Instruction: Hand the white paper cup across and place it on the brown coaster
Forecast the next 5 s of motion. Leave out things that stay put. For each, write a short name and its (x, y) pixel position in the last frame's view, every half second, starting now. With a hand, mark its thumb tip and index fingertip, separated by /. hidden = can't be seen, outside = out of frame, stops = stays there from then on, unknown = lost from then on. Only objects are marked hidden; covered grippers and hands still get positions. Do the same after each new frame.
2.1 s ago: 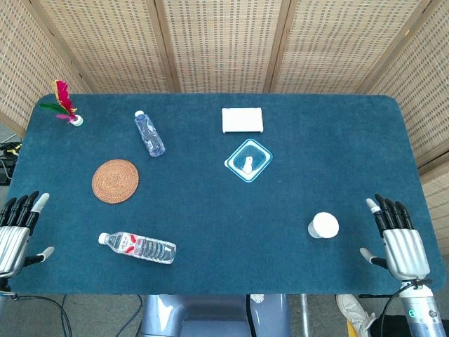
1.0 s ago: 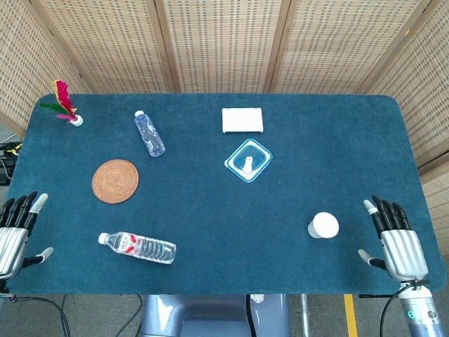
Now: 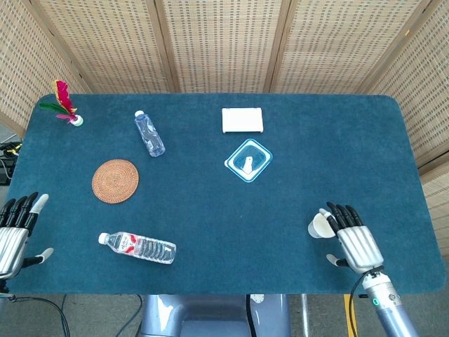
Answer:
white paper cup: (323, 225) (323, 225) (323, 226) (319, 228) (295, 223) (248, 218) (217, 211) (206, 205) stops
left robot hand: (53, 249)/(47, 195) (55, 249)/(50, 196) (54, 249)/(50, 195) (55, 249)/(50, 196) (54, 249)/(50, 195) (54, 250)/(50, 196) (54, 249)/(49, 194) (52, 247)/(47, 193) (55, 248)/(50, 194) (61, 250)/(58, 197) (72, 246)/(73, 193)
right robot hand: (328, 256)/(321, 209) (324, 248)/(316, 208) (323, 243)/(315, 211) (319, 242)/(313, 213) (296, 236)/(288, 208) (251, 231)/(237, 204) (221, 223)/(206, 199) (213, 219)/(196, 190) (230, 218)/(209, 179) (284, 230)/(271, 186) (323, 242)/(319, 196)

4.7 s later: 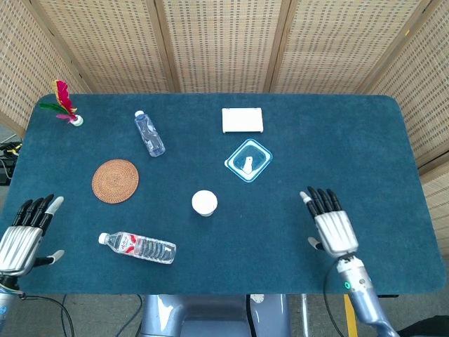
white paper cup: (204, 203) (204, 203) (204, 203) (204, 203) (204, 203) (204, 203) (204, 203) (203, 203) (185, 192) (135, 182) (106, 178)
left robot hand: (63, 251)/(62, 198) (77, 243)/(80, 189) (113, 223)/(128, 176) (147, 216)/(173, 174) (168, 220)/(198, 180) (183, 221)/(213, 182) (193, 219)/(217, 187) (194, 218)/(214, 191) (175, 208)/(194, 178) (124, 200)/(139, 167) (96, 197)/(108, 163)
right robot hand: (309, 239)/(302, 193) (332, 245)/(330, 198) (341, 244)/(343, 197) (348, 242)/(353, 193) (352, 240)/(360, 192) (355, 240)/(365, 191) (357, 239)/(369, 190) (358, 239)/(370, 190) (357, 239)/(369, 190) (354, 240)/(364, 192) (351, 241)/(361, 192)

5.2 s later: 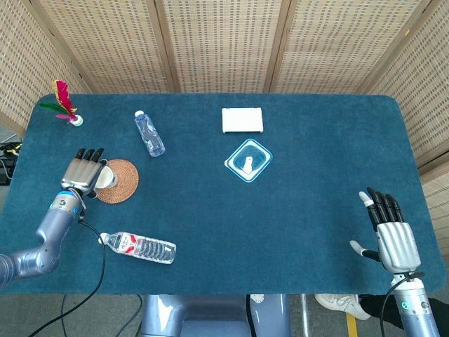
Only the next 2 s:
white paper cup: (103, 177) (110, 177) stops
left robot hand: (93, 196)/(106, 161) (102, 195)/(113, 162) (105, 197)/(119, 155) (99, 191)/(109, 147) (81, 197)/(79, 148)

